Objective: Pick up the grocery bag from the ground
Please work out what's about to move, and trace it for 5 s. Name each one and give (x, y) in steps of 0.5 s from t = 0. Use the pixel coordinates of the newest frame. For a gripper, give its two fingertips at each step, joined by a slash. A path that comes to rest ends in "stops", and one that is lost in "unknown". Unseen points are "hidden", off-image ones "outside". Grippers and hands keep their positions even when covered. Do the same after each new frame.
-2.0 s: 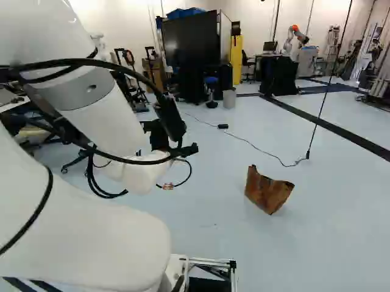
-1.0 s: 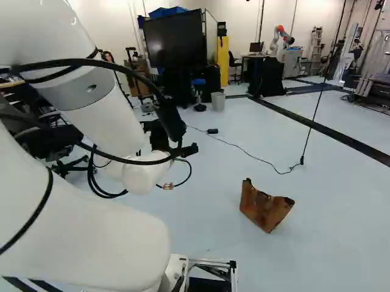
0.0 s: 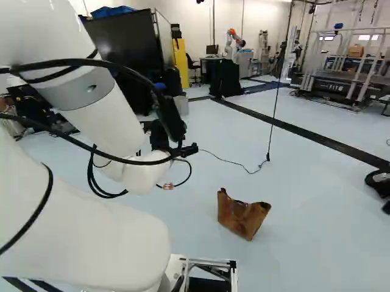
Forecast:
brown grocery bag: (242, 216) (228, 221) (223, 224) stops
robot's right gripper: (169, 146)/(196, 146) (169, 146)/(196, 146) (174, 141)/(199, 142) (178, 141)/(202, 143) (182, 150)/(205, 153) (185, 161)/(207, 166) (190, 170)/(211, 177) (195, 172)/(216, 180) (199, 175)/(219, 183) (202, 179)/(221, 187) (206, 182)/(222, 195)

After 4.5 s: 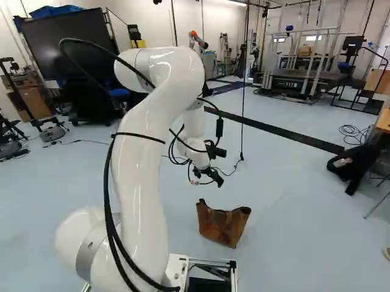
robot's right gripper: (203, 179)/(221, 188) (206, 182)/(222, 195) (210, 184)/(219, 202) (212, 187)/(215, 207) (213, 192)/(214, 211) (213, 196)/(214, 215) (213, 200)/(214, 219) (213, 204)/(214, 223) (213, 208)/(214, 226) (214, 216)/(214, 222) (214, 216)/(214, 217)

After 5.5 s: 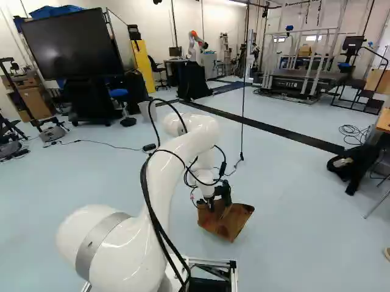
brown grocery bag: (224, 219) (224, 217) (224, 214) (224, 212) (224, 211) (224, 210) (224, 208) (224, 207) stops
robot's right gripper: (214, 213)/(214, 214) (214, 210)/(214, 211) (213, 208)/(213, 209) (213, 205)/(213, 206) (211, 204)/(212, 205) (211, 202)/(211, 204) (211, 200)/(211, 201) (211, 197)/(211, 199) (210, 196)/(210, 197) (207, 197)/(207, 199) (204, 198)/(204, 200)

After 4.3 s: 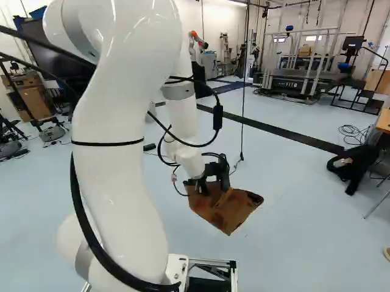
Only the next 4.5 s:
brown grocery bag: (223, 206) (222, 205) (221, 205) (220, 204) (219, 196) (216, 184) (211, 170) (205, 157) (200, 150) (197, 147)
robot's right gripper: (209, 196)/(209, 198) (205, 198)/(205, 200) (204, 196)/(204, 198) (204, 194)/(204, 196) (204, 188)/(204, 189) (202, 178)/(203, 179) (197, 165)/(198, 166) (191, 154)/(192, 155) (186, 148)/(187, 148) (183, 145)/(185, 145)

